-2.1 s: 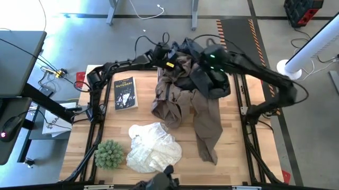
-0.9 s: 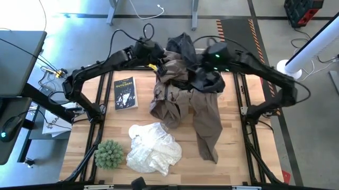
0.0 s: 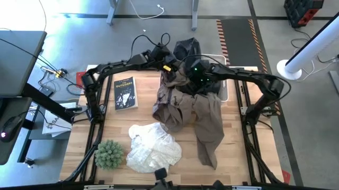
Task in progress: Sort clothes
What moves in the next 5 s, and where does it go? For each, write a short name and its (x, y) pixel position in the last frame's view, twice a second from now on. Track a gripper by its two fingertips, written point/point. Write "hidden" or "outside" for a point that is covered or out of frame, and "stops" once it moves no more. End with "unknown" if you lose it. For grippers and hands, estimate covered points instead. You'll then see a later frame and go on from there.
white plastic basket: (194, 79) (195, 78) (195, 78) (195, 78) (195, 78) (195, 78) (195, 78) (195, 78) (195, 78) (201, 75) (206, 78)
brown trousers: (190, 111) (192, 108) (192, 108) (192, 109) (192, 109) (192, 109) (192, 108) (191, 106) (186, 102) stops
dark grey garment: (196, 70) (200, 69) (201, 70) (201, 71) (201, 70) (201, 70) (201, 70) (201, 70) (201, 70) (204, 67) (207, 67)
robot's left gripper: (178, 69)/(179, 70) (165, 58)/(166, 59) (163, 60)/(164, 62) (160, 61)/(161, 62) (159, 60)/(159, 62) (147, 79)/(148, 81) (140, 102)/(141, 103) (148, 107)/(149, 108) (165, 108)/(165, 110) (183, 110)/(184, 111) (189, 109)/(189, 111)
robot's right gripper: (194, 81)/(195, 80) (199, 74)/(201, 73) (188, 53)/(189, 52) (189, 79)/(190, 78) (189, 76)/(190, 75) (206, 101)/(207, 99) (221, 140)/(222, 137) (218, 134)/(223, 129) (194, 118)/(198, 113) (186, 119)/(188, 112) (176, 120)/(176, 118)

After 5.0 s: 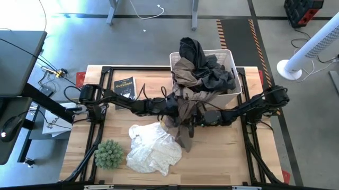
white plastic basket: (206, 78) (205, 79) (205, 79) (205, 80) (205, 82) (205, 84) stops
brown trousers: (187, 100) (188, 92) (192, 85) (198, 84) (202, 84) (203, 84) stops
dark grey garment: (207, 67) (206, 67) (206, 68) (206, 71) (206, 74) (206, 77) stops
robot's left gripper: (189, 109)/(189, 111) (171, 105)/(172, 107) (155, 98)/(156, 99) (153, 98)/(154, 100) (152, 100)/(153, 102) (152, 102)/(153, 104) stops
robot's right gripper: (176, 120)/(176, 118) (178, 99)/(178, 99) (200, 46)/(200, 46) (196, 76)/(196, 76) (198, 77)/(198, 77) (204, 61)/(208, 56) (196, 57)/(199, 53) (196, 65)/(202, 60) (197, 69)/(201, 63) (189, 72)/(191, 64) (181, 87)/(186, 84)

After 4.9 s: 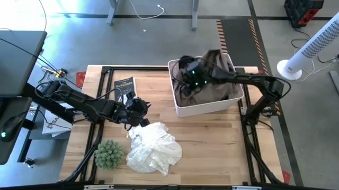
white plastic basket: (206, 85) (203, 84) (201, 83) (201, 83) (202, 84) (202, 84) (202, 84) (202, 84) (202, 84) (205, 80) (206, 79)
brown trousers: (205, 82) (202, 84) (201, 85) (199, 85) (199, 86) (200, 86) (200, 86) (201, 86) (201, 86) (203, 79) (203, 77)
dark grey garment: (206, 78) (204, 76) (204, 75) (204, 75) (204, 75) (205, 75) (205, 76) (205, 76) (205, 76) (208, 72) (209, 71)
robot's right gripper: (180, 88)/(184, 83) (174, 80)/(179, 78) (189, 66)/(196, 59) (206, 68)/(212, 65) (196, 82)/(200, 80) (188, 60)/(192, 57) (184, 77)/(188, 75) (182, 68)/(186, 65) (184, 84)/(187, 80) (187, 69)/(190, 66) (177, 98)/(179, 92)

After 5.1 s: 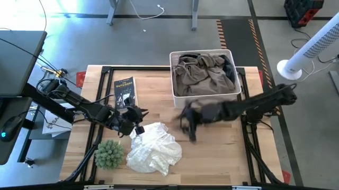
white shirt: (154, 149) (154, 149) (154, 149) (153, 148) (163, 134) (190, 104) (217, 73) (213, 79) (211, 79) (212, 81) (210, 78)
robot's left gripper: (148, 110)/(149, 111) (144, 105)/(145, 107) (144, 104)/(145, 106) stops
robot's right gripper: (172, 126)/(172, 119) (163, 148)/(162, 140) (165, 151)/(164, 147) (162, 149)/(162, 149) (166, 128)/(166, 128) (207, 44)/(207, 44) outside (192, 68)/(192, 68) (188, 82)/(188, 82) (190, 73)/(192, 69) (220, 82)/(224, 80)

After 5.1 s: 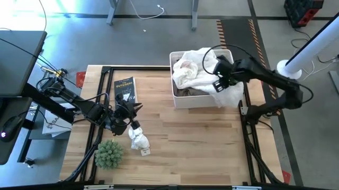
white shirt: (209, 77) (203, 75) (198, 74) (199, 75) (200, 76) (202, 75) stops
white socks with tag: (139, 139) (139, 139) (139, 139) (139, 139) (139, 139) (139, 139) (139, 139) (142, 140) (149, 134) (156, 125) (155, 128)
robot's left gripper: (142, 103)/(143, 105) (141, 101)/(142, 103) (142, 103)/(143, 104) (142, 103)/(143, 104) (140, 102)/(141, 104) (140, 102)/(141, 104) (146, 119)/(147, 121) (144, 139)/(143, 143) (150, 131)/(149, 132) (159, 123)/(159, 124) (158, 125)/(158, 126)
robot's right gripper: (223, 83)/(227, 80) (190, 78)/(192, 75) (191, 78)/(193, 76) (186, 62)/(189, 58) (196, 83)/(199, 81) (194, 65)/(196, 62) (188, 107)/(188, 103) (188, 115)/(188, 111) (187, 116)/(187, 112) (167, 125)/(168, 120) (158, 131)/(158, 126)

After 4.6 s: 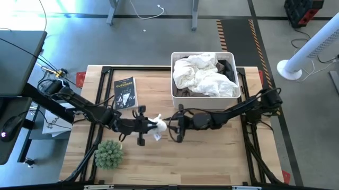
white socks with tag: (157, 126) (155, 128) (176, 101) (198, 73) (207, 63) (208, 64) (208, 68) (208, 69) (208, 66) stops
robot's left gripper: (159, 124)/(159, 125) (158, 125)/(158, 126) (143, 99)/(146, 103) (139, 102)/(142, 106) (139, 105)/(142, 109) (139, 105)/(143, 109) (139, 105)/(143, 109) (139, 105)/(143, 108) (139, 104)/(143, 107) (131, 98)/(134, 102) (131, 96)/(131, 98)
robot's right gripper: (163, 126)/(163, 121) (158, 130)/(158, 126) (168, 100)/(168, 100) (200, 49)/(200, 49) (206, 83)/(206, 83) (206, 79)/(208, 77) (191, 60)/(193, 57) (188, 79)/(189, 78) (189, 76)/(190, 74) (217, 108)/(215, 104) (217, 126)/(215, 123)

